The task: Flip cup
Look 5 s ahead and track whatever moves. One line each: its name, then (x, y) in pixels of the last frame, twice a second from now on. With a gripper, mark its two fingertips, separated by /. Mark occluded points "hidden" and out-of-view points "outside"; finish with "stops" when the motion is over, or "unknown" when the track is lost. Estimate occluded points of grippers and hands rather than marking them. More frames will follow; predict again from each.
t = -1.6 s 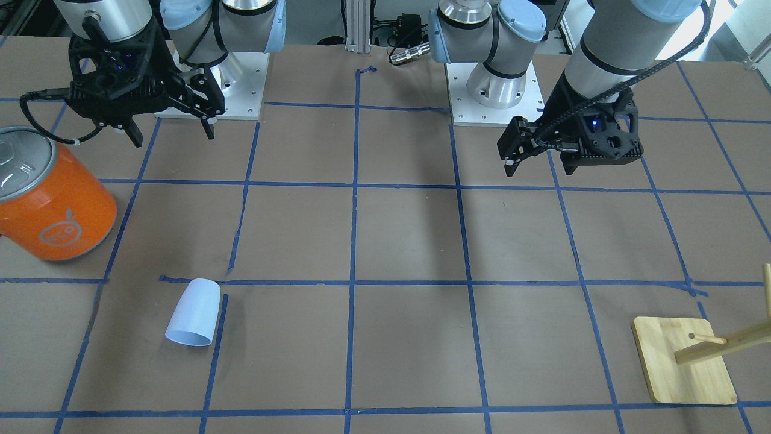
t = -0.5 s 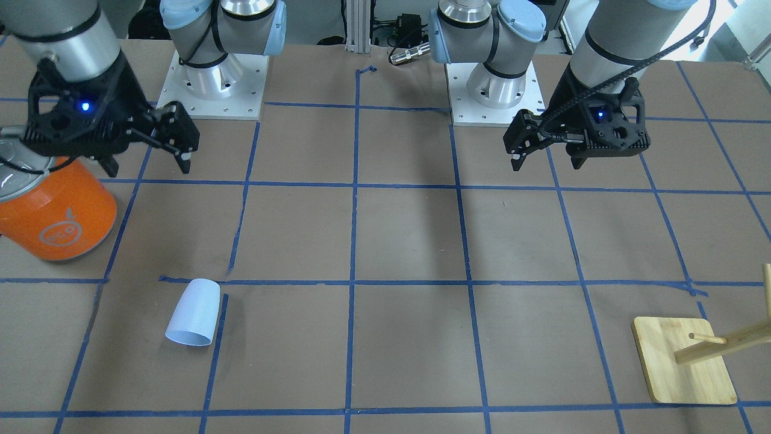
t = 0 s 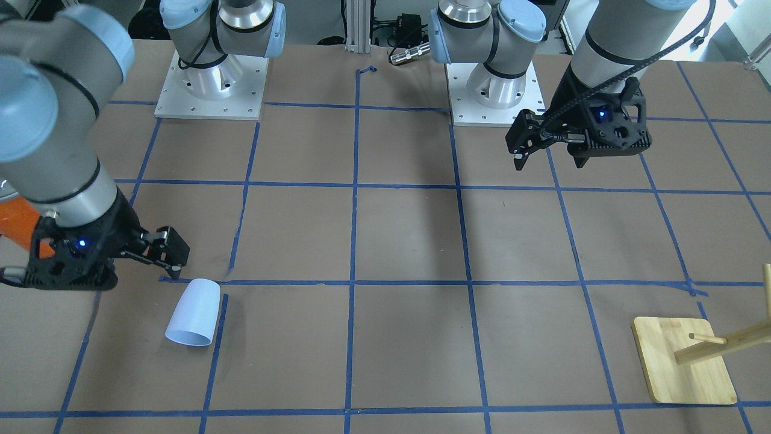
light blue cup: (194, 312) (194, 312) (194, 312) (194, 312) (194, 312) (194, 312) (203, 310) (235, 301) (276, 294) (321, 288) (367, 281)
robot's left gripper: (574, 164)/(519, 167) (577, 161)/(522, 165) (575, 162)/(520, 165) (574, 162)/(520, 165) (574, 162)/(520, 166) (574, 163)/(519, 166) (573, 163)/(519, 166) (574, 163)/(519, 166) (575, 163)/(521, 167) (589, 164)/(535, 169) (589, 164)/(535, 169)
robot's right gripper: (179, 295)/(121, 294) (198, 324)/(146, 320) (206, 329)/(158, 325) (211, 325)/(164, 322) (214, 326)/(167, 324) (215, 330)/(168, 328) (214, 328)/(173, 327) (244, 316)/(199, 320) (341, 285)/(303, 303) (382, 268)/(360, 298) (394, 267)/(384, 301)

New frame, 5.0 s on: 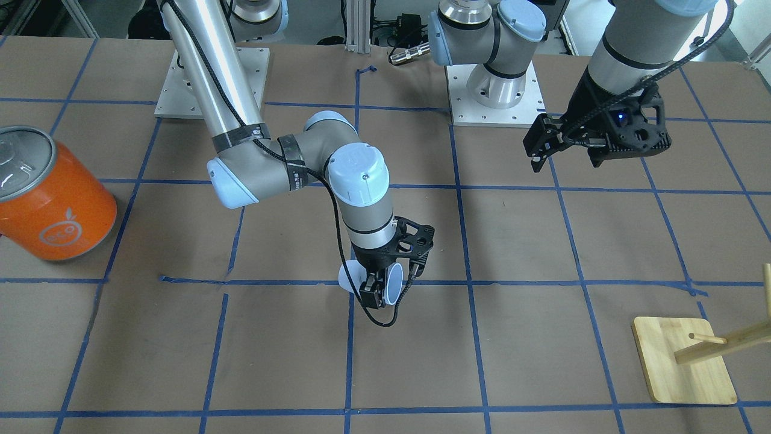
light blue cup: (371, 281) (373, 280) (376, 280) (378, 280) (385, 283) (385, 283) (385, 283) (385, 283) (385, 283) (385, 283) (391, 287)
robot's left gripper: (589, 164)/(535, 169) (589, 165)/(535, 170) (589, 164)/(535, 170) (587, 163)/(533, 168) (584, 165)/(530, 169) (572, 186)/(520, 189) (498, 250)/(452, 247) (440, 283)/(400, 277) (426, 282)/(389, 278) (419, 273)/(382, 270) (404, 270)/(372, 266)
robot's right gripper: (395, 266)/(387, 299) (401, 261)/(400, 293) (394, 263)/(397, 296) (393, 262)/(396, 297) (385, 260)/(387, 299) (337, 236)/(326, 281) (269, 185)/(240, 231) (218, 155)/(176, 198) (214, 151)/(158, 184) (230, 160)/(167, 179) (225, 163)/(158, 171)

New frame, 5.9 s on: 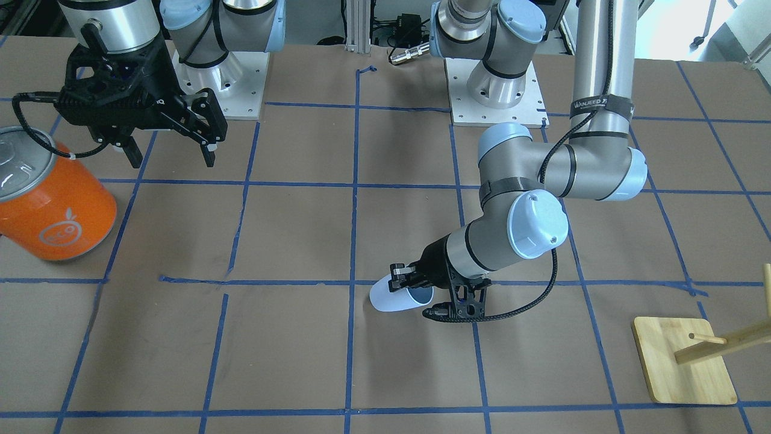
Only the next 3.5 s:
light blue cup: (400, 293) (447, 316) (491, 337) (514, 341) (525, 341) (536, 341) (543, 341) (543, 341)
robot's left gripper: (396, 287)/(387, 287) (419, 306)/(416, 306) (483, 329)/(480, 329) (524, 338)/(521, 338) (533, 338)/(519, 337) (575, 293)/(520, 290) (594, 210)/(534, 213) (576, 168)/(518, 170)

